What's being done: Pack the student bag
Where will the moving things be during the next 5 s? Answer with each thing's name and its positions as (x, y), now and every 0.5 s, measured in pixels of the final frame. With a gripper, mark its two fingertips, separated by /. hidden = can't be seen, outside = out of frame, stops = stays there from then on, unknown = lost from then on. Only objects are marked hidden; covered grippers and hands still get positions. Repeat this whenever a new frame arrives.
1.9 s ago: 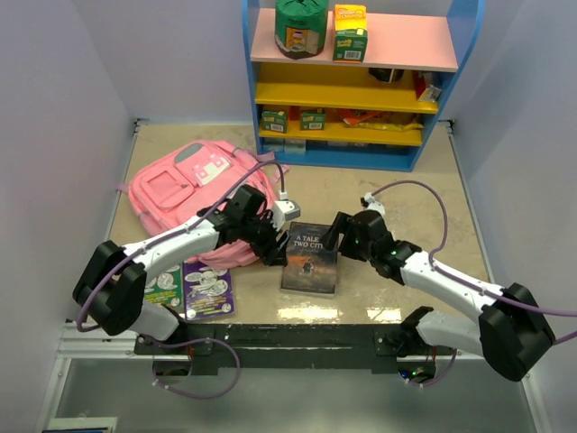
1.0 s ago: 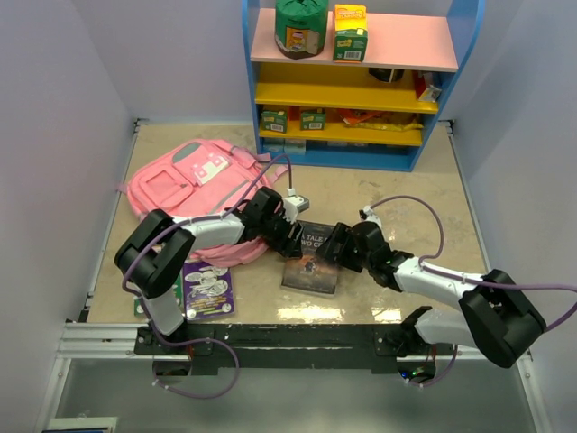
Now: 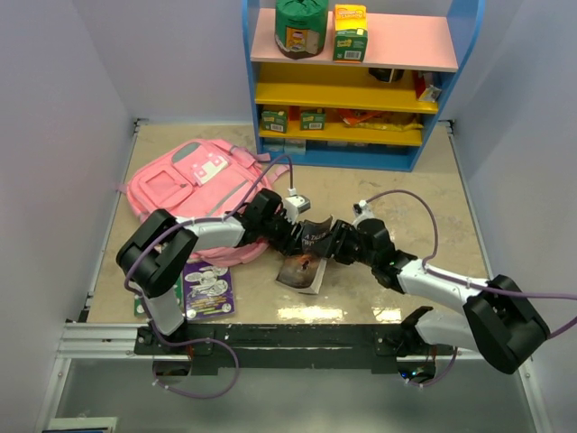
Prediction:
pink backpack: (202, 199) (202, 199) (202, 199) (202, 199) (201, 197) (200, 197) (200, 196) (200, 194) (215, 204) (225, 214) (222, 208)
dark book, A Tale of Two Cities: (306, 255) (310, 258) (313, 260) (313, 260) (311, 260) (309, 260) (308, 260) (301, 251) (281, 236) (259, 222) hidden
robot's left gripper: (295, 245)/(304, 254) (295, 245)/(306, 256) (277, 196)/(293, 220) (234, 193)/(256, 215) (228, 203)/(243, 219) (231, 190)/(249, 211) (219, 195)/(236, 214) (226, 197)/(227, 198) (228, 181)/(229, 182) (238, 193)/(239, 194) (233, 188)/(234, 189)
robot's right gripper: (311, 247)/(322, 250) (322, 254)/(326, 255) (324, 256)/(329, 257) (324, 255)/(328, 256) (320, 254)/(324, 255) (318, 255)/(323, 256) (318, 255)/(322, 256) (311, 243)/(314, 245) (292, 232)/(295, 233) (266, 211)/(269, 214) (243, 205)/(261, 214)

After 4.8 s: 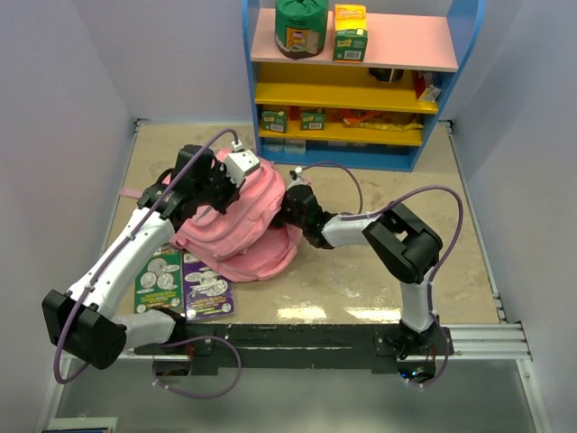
pink backpack: (225, 215) (214, 194) (214, 193) (214, 193) (215, 192) (216, 193) (217, 195) (219, 198) (221, 203) stops
purple book: (208, 285) (208, 285) (208, 285) (218, 287) (229, 288) (241, 286) (264, 265) (287, 245) (287, 240) (284, 235) (286, 234)
robot's left gripper: (237, 194)/(238, 195) (231, 177)/(232, 178) (230, 173)/(232, 174) (229, 172)/(230, 172) (229, 172)/(230, 173) (224, 166)/(226, 167) (226, 170)/(227, 171) (228, 175)/(230, 176) (231, 180)/(232, 181) stops
robot's right gripper: (245, 207)/(254, 213) (253, 218)/(275, 215) (227, 287)/(254, 275) (215, 278)/(234, 270) (221, 272)/(221, 272) (273, 280)/(273, 280) (315, 252)/(315, 252) (301, 224)/(302, 224) (302, 218)/(302, 218) (283, 204)/(283, 204) (280, 199)/(292, 201)

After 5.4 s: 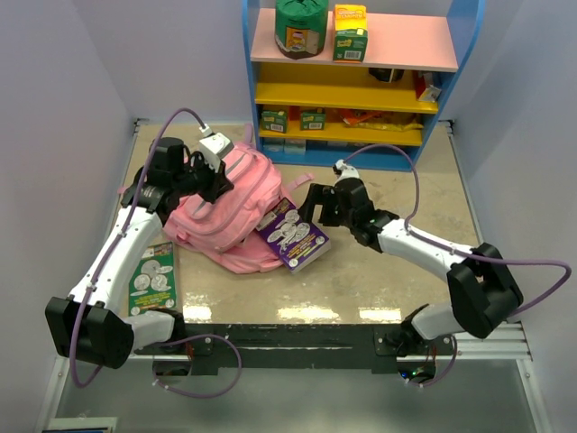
pink backpack: (222, 206) (222, 206) (222, 207) (223, 208) (225, 208) (226, 207) (226, 205) (224, 205) (220, 203) (214, 197) (211, 193)
purple book: (291, 235) (291, 236) (291, 236) (283, 233) (253, 222) hidden hidden hidden hidden hidden hidden
robot's left gripper: (232, 183)/(233, 184) (232, 183)/(233, 184) (231, 186)/(232, 187) (231, 185)/(232, 186) (232, 185)/(233, 186) (234, 184)/(235, 185) (228, 178)/(230, 180) (205, 172)/(220, 183) (97, 211)/(116, 218) (85, 264)/(101, 272) (114, 269)/(128, 281)
robot's right gripper: (300, 211)/(326, 213) (299, 229)/(320, 230) (302, 237)/(303, 237) (298, 226)/(299, 227) (263, 214)/(265, 216) (235, 200)/(247, 207) (265, 224)/(285, 228) (288, 255)/(296, 254) (245, 279)/(255, 276) (247, 251)/(255, 250) (246, 227)/(259, 226)

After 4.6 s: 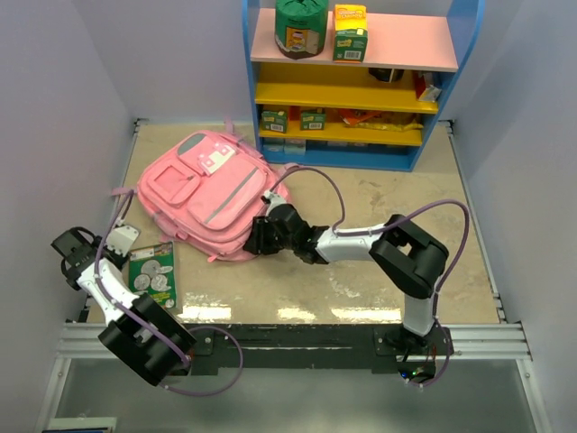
pink backpack: (213, 195) (210, 192) (218, 190) (231, 189) (236, 191) (236, 191) (239, 194) (237, 195) (236, 196) (233, 195) (229, 193)
green book: (152, 279) (161, 278) (192, 278) (224, 280) (229, 283) (228, 282) (277, 269) (326, 250) (345, 248) (339, 253) (332, 248)
robot's left gripper: (92, 268)/(107, 276) (118, 267)/(132, 280) (158, 249)/(168, 272) (191, 246)/(197, 270) (200, 243)/(207, 266) (202, 239)/(210, 261) (212, 189)/(228, 213) (266, 190)/(280, 218) (264, 182)/(280, 208) (269, 192)/(279, 208) (256, 191)/(256, 192)
robot's right gripper: (245, 246)/(253, 245) (249, 224)/(262, 223) (268, 228)/(282, 227) (239, 263)/(258, 256) (236, 279)/(251, 273) (244, 271)/(245, 271) (295, 246)/(295, 245) (366, 216)/(366, 216) (359, 238)/(360, 238) (353, 240)/(353, 241) (350, 237)/(350, 237)

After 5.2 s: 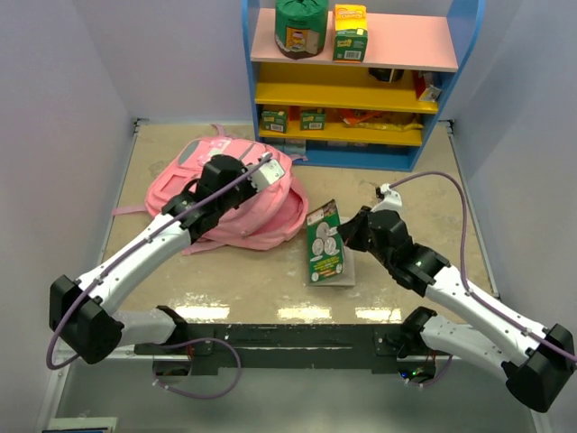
pink backpack: (228, 193) (228, 201) (227, 204) (227, 205) (227, 205) (227, 205) (227, 205) (227, 206) (224, 212) (226, 216) (229, 219)
green book: (327, 244) (339, 264) (345, 265) (343, 265) (335, 266) (311, 269) (301, 264) (316, 239) (302, 228) (273, 231) (257, 230)
robot's left gripper: (245, 180)/(246, 180) (240, 189)/(240, 189) (237, 195)/(238, 195) (238, 196)/(239, 197) (238, 197)/(239, 197) (239, 198)/(239, 198) (239, 198)/(239, 199) (237, 197)/(238, 198) (230, 195)/(231, 196) (230, 198)/(230, 199) (232, 202)/(232, 202)
robot's right gripper: (339, 228)/(340, 228) (322, 205)/(322, 205) (322, 209)/(350, 216) (343, 249)/(372, 258) (332, 252)/(359, 262) (314, 268)/(330, 273) (320, 270)/(321, 270) (338, 240)/(339, 240) (325, 229)/(326, 229) (292, 227)/(293, 228) (272, 211)/(273, 211)

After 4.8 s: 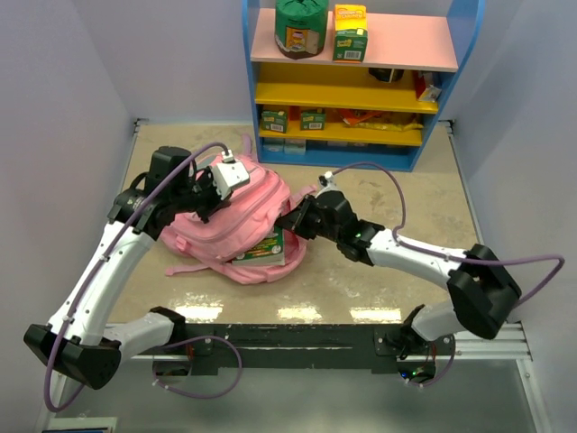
pink backpack: (228, 218) (230, 219) (239, 214) (246, 207) stops
robot's left gripper: (230, 201)/(231, 201) (234, 202)/(234, 203) (254, 200)/(254, 200) (274, 192)/(275, 193) (275, 192)/(275, 192) (273, 191)/(273, 191) (273, 191)/(273, 191) (271, 192)/(272, 192) (272, 194)/(272, 194) (262, 187)/(276, 205) (255, 205)/(265, 228)
robot's right gripper: (278, 222)/(279, 222) (255, 207)/(256, 207) (281, 222)/(305, 228) (263, 277)/(288, 272) (259, 255)/(278, 253) (257, 249)/(276, 248) (254, 261)/(274, 258) (257, 257)/(276, 255) (261, 255)/(266, 254) (272, 257)/(272, 257) (286, 264)/(287, 264)

